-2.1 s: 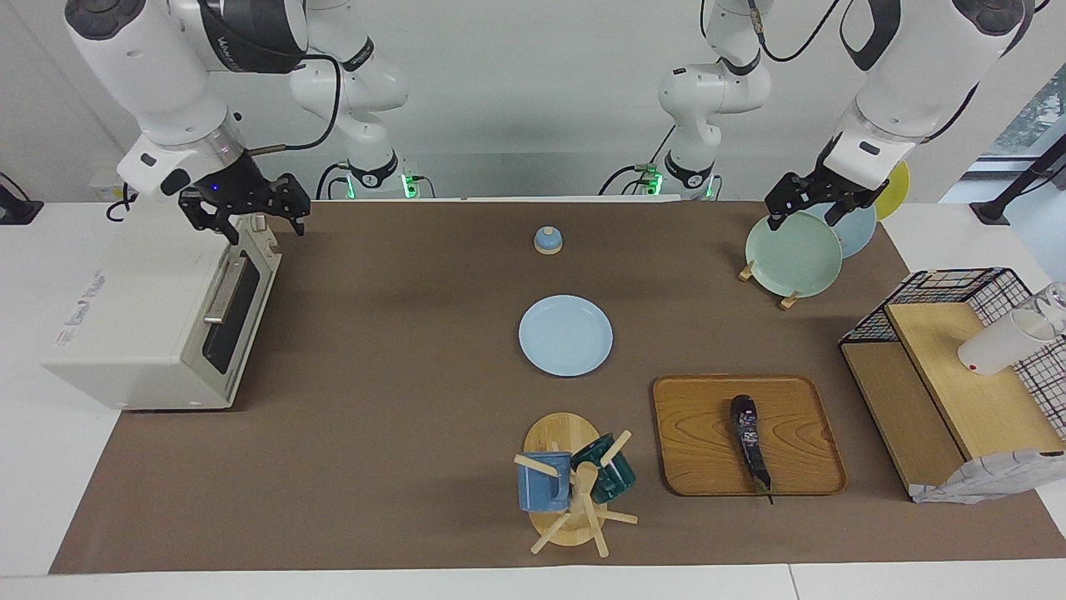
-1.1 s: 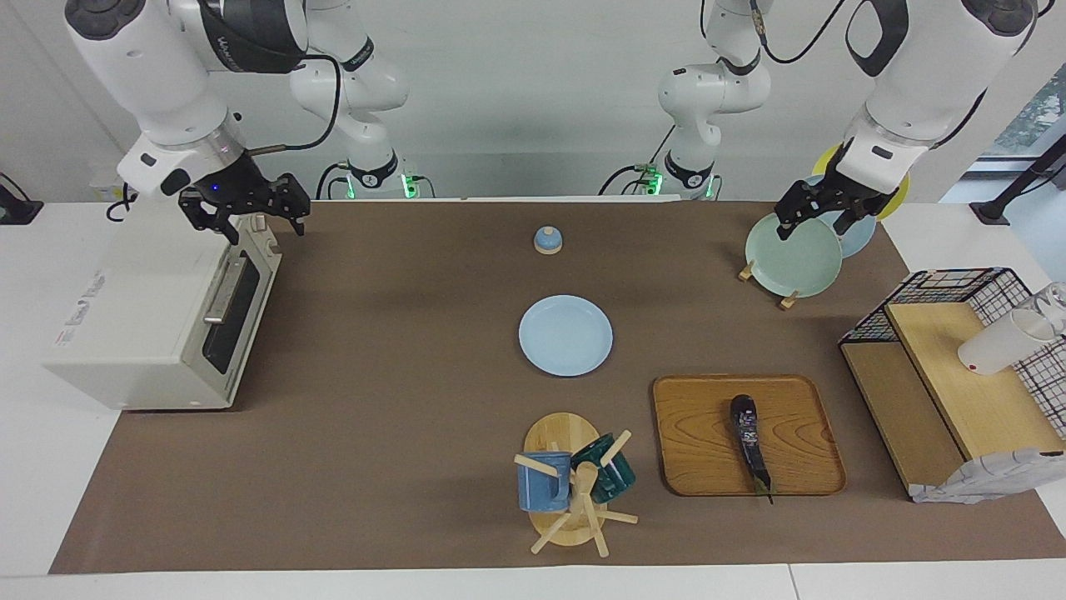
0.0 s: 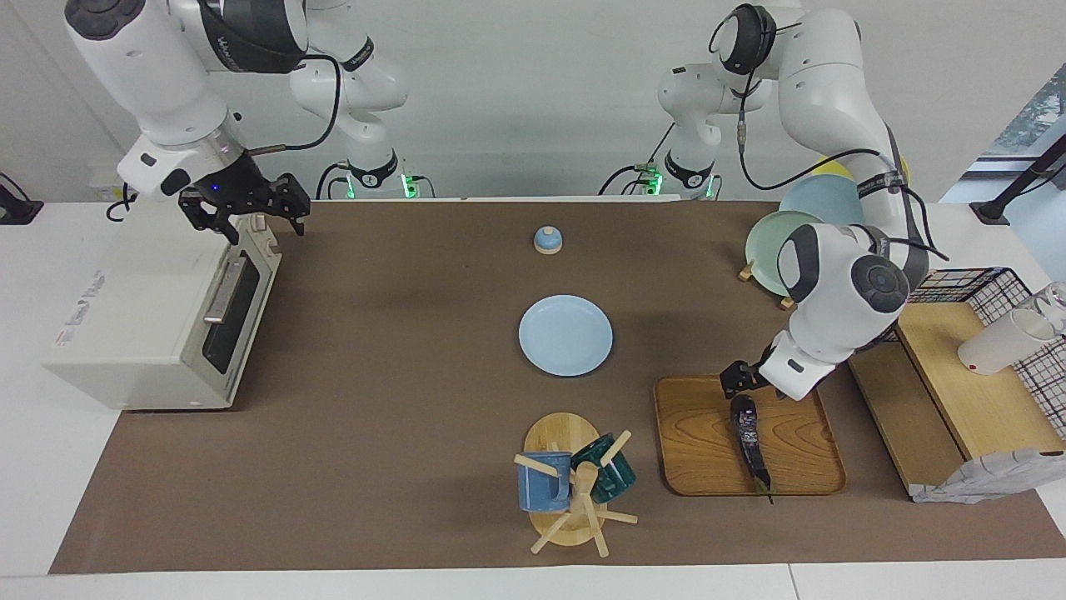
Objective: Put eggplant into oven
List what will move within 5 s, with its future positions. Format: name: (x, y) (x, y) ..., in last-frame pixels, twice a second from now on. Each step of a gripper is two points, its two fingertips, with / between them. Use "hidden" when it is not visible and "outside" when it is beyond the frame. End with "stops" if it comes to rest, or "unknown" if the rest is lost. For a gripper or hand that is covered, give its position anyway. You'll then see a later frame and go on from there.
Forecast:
dark purple eggplant: (750, 442) (750, 442) (750, 442) (750, 442) (750, 418) (718, 376) (623, 336) (579, 331) stops
oven door with glass window: (238, 313) (238, 313) (238, 313) (238, 313) (238, 313) (238, 313) (238, 313) (238, 313) (239, 314) (247, 318) (270, 328)
robot's left gripper: (732, 395)/(779, 395) (731, 416)/(780, 419) (725, 418)/(772, 422) (730, 419)/(765, 423) (739, 413)/(761, 416) (710, 337)/(735, 338) (602, 314)/(624, 315) (561, 311)/(581, 312) (560, 317)/(582, 319) (583, 312)/(629, 311) (684, 307)/(733, 304)
robot's right gripper: (237, 240)/(298, 232) (237, 240)/(298, 232) (238, 240)/(298, 232) (239, 242)/(298, 234) (261, 265)/(279, 263) (232, 285)/(232, 285) (223, 287)/(223, 287) (223, 288)/(223, 288) (231, 291)/(232, 291) (267, 303)/(267, 303) (315, 339)/(316, 339)

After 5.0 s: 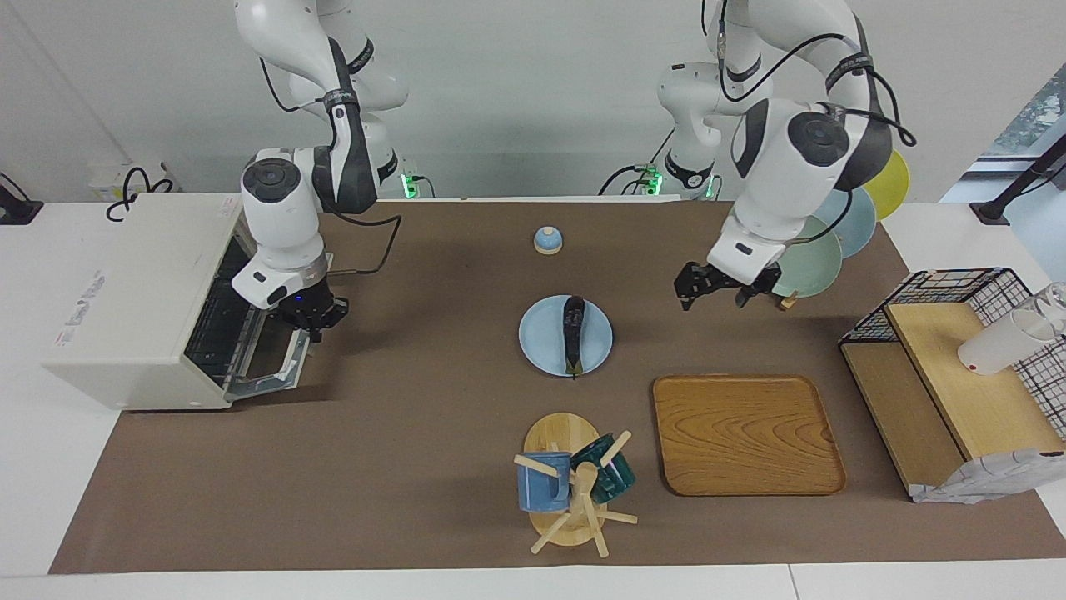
dark purple eggplant: (573, 333) (573, 333) (573, 333) (573, 333) (573, 333) (573, 333) (573, 333) (573, 333) (571, 334) (560, 334) (516, 328)
light blue plate: (565, 335) (565, 335) (565, 335) (565, 335) (565, 335) (565, 335) (565, 335) (565, 335) (564, 336) (554, 337) (510, 332)
robot's left gripper: (691, 307)/(740, 304) (732, 278)/(783, 275) (729, 263)/(780, 261) (742, 229)/(796, 226) (745, 231)/(797, 226) (750, 236)/(802, 232) stops
robot's right gripper: (316, 339)/(317, 339) (326, 343)/(327, 343) (333, 346)/(334, 346) (355, 349)/(356, 349) (443, 332)/(460, 331) (518, 312)/(538, 309) (597, 330)/(619, 327) (611, 339)/(631, 334) (601, 339)/(614, 336) (597, 332)/(599, 331) (555, 325)/(556, 325)

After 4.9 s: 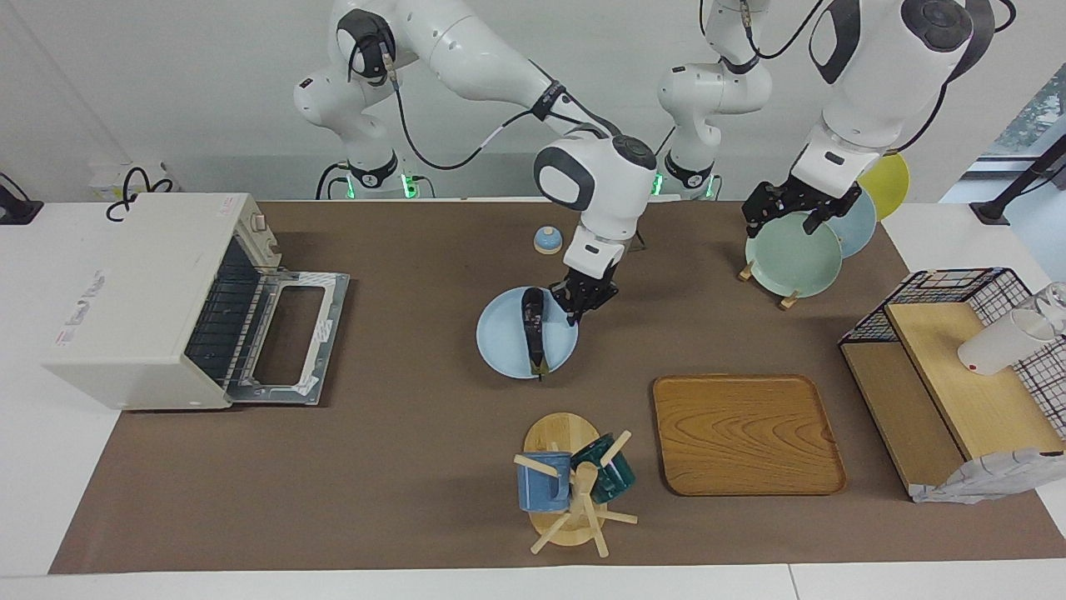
dark purple eggplant: (533, 328) (431, 329) (313, 330) (256, 325) (238, 318) stops
light blue plate: (526, 332) (425, 330) (309, 326) (252, 321) (236, 316) stops
robot's right gripper: (570, 326)/(571, 325) (460, 335)/(461, 335) (339, 326)/(340, 326) (304, 319)/(306, 319) (280, 315)/(281, 315) (276, 314)/(279, 314) (270, 314)/(288, 316) (305, 316)/(307, 316) (356, 353)/(357, 353) (362, 353)/(362, 353) (342, 353)/(342, 353)

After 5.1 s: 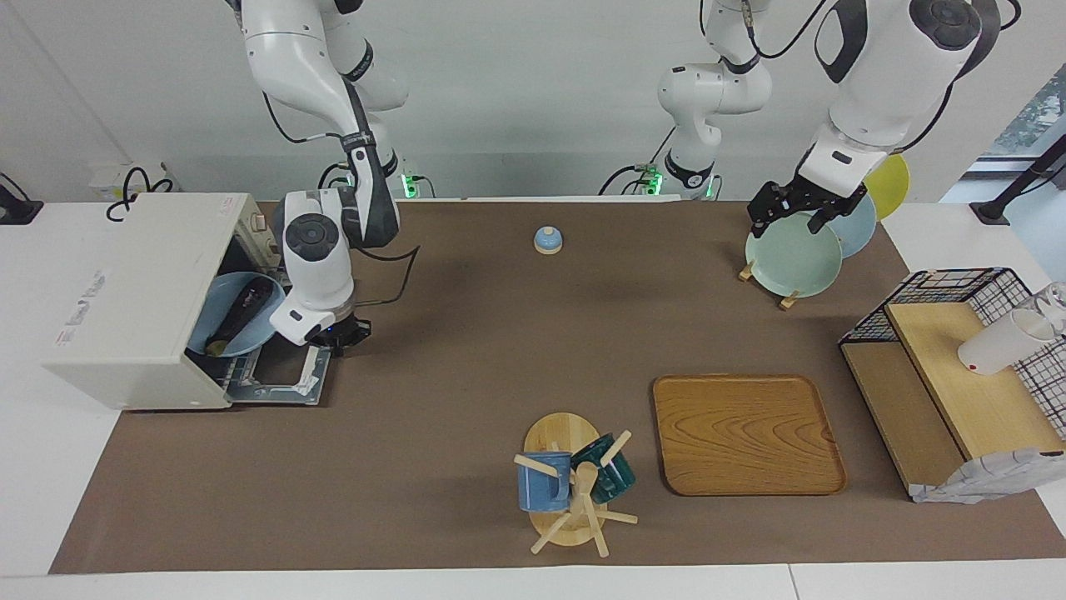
dark purple eggplant: (240, 313) (236, 311) (225, 309) (212, 308) hidden hidden hidden hidden hidden hidden hidden
light blue plate: (237, 313) (232, 312) (222, 311) (208, 310) (200, 310) stops
oven door with glass window: (288, 337) (284, 335) (269, 327) (250, 318) (240, 314) stops
robot's right gripper: (338, 353)/(338, 353) (335, 353)/(336, 353) (305, 335)/(305, 335) (268, 316)/(268, 316) (230, 305)/(230, 305) (224, 275)/(225, 275) (242, 275)/(264, 272) (219, 272)/(279, 265) (224, 269)/(284, 260) stops

